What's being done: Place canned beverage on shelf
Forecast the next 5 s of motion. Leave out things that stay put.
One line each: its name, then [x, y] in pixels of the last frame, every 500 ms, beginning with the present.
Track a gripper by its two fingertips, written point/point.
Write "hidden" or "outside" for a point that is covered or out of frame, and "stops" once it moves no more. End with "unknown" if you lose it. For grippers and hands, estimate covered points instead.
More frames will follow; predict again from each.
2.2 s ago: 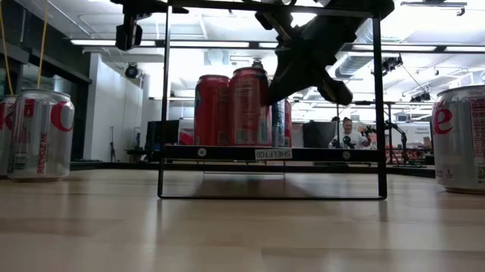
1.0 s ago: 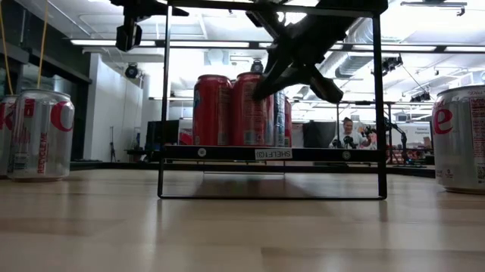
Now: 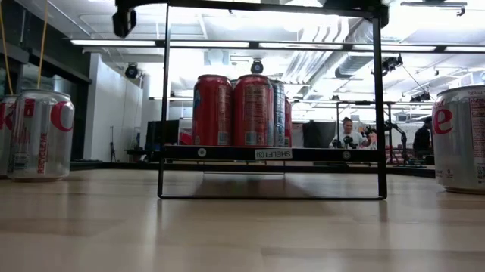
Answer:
silver Diet Coke can: [470, 139] [470, 139] [470, 139] [470, 139] [470, 139] [470, 139] [470, 139] [470, 139] [428, 104] [358, 45] [320, 82]
robot's left gripper: [177, 2]/[177, 2] outside outside outside outside outside [206, 1]/[206, 1] stops
robot's right gripper: [321, 18]/[321, 18] outside outside outside/[343, 5] [451, 15]/[440, 56] [434, 55]/[463, 73] [456, 102]/[478, 101] [457, 120]/[468, 114] [466, 99]/[470, 102] [368, 7]/[373, 27] [320, 55]/[323, 64]

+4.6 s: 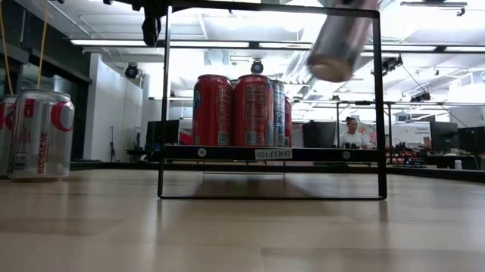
silver Diet Coke can: [344, 33] [319, 85] [313, 100] [311, 100] [307, 100] stops
robot's right gripper: [349, 7]/[354, 27] [318, 66]/[320, 73] [310, 77]/[313, 84] [306, 76]/[310, 84] [298, 74]/[304, 83] [295, 73]/[301, 83] [287, 70]/[295, 83] [280, 37]/[282, 49] [357, 15]/[353, 31] [398, 4]/[391, 43] [362, 62]/[361, 64]

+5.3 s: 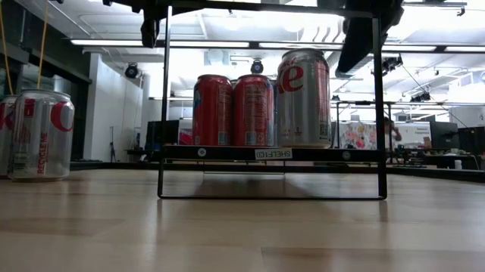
silver Diet Coke can: [304, 99] [301, 99] [278, 100] [264, 101] [249, 102] [232, 103] [217, 104] [211, 104] stops
robot's left gripper: [205, 5]/[205, 5] [205, 4]/[205, 4] [205, 5]/[205, 5] [205, 6]/[205, 6] [205, 6]/[205, 6] [205, 6]/[205, 6] [205, 6]/[205, 6] [204, 5]/[204, 5] outside outside [167, 1]/[167, 1]
robot's right gripper: [341, 73]/[341, 73] [332, 94]/[332, 94] [305, 83]/[305, 83] [292, 86]/[292, 86] [282, 85]/[282, 85] [262, 91]/[262, 91] [246, 87]/[246, 87] [244, 88]/[244, 88] [307, 49]/[307, 49] [324, 34]/[324, 34] outside

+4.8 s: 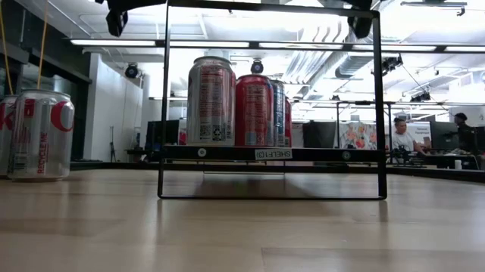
robot's left gripper: [167, 0]/[167, 0] [167, 1]/[167, 1] outside [160, 1]/outside [132, 34]/[134, 5] [67, 79]/[55, 72] [62, 101]/[24, 95] [61, 120]/[20, 116] [63, 123]/[31, 119] [60, 122]/[36, 119] [57, 122]/[33, 119]
robot's right gripper: outside outside outside outside [315, 2]/[315, 2] [315, 8]/[315, 8] [315, 10]/[315, 10] [315, 10]/[315, 10] [316, 13]/[316, 13] [318, 18]/[318, 18] [318, 22]/[318, 22]

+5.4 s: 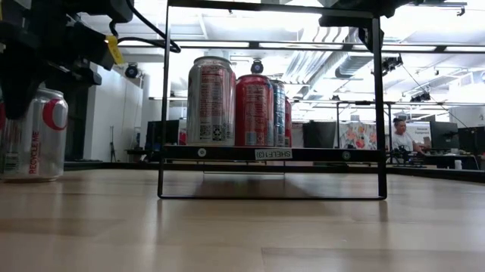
silver Diet Coke can: [33, 135] [39, 130] [45, 124] [135, 24] hidden hidden hidden hidden hidden hidden hidden
robot's left gripper: [57, 122]/[33, 119] [57, 122]/[33, 119] [62, 115]/[40, 111] [131, 26]/[121, 8] outside outside outside outside outside outside outside
robot's right gripper: [319, 24]/[319, 24] [320, 28]/[320, 28] [323, 35]/[323, 35] [319, 23]/[319, 24] outside outside outside outside outside outside outside

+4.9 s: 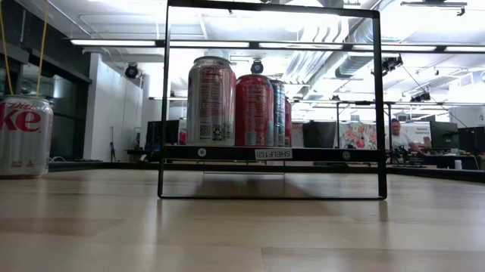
silver Diet Coke can: hidden hidden hidden hidden [343, 30] [336, 53] [330, 42] [325, 23] [319, 5] stops
robot's left gripper: outside outside outside outside outside outside outside outside [280, 8]/outside [292, 9]/outside [293, 1]/outside
robot's right gripper: outside outside outside [342, 5]/[350, 22] [326, 37]/[331, 67] [319, 49]/[321, 82] outside/[307, 38] outside/[299, 20] outside/[298, 16] outside/[296, 13] outside/[296, 13]

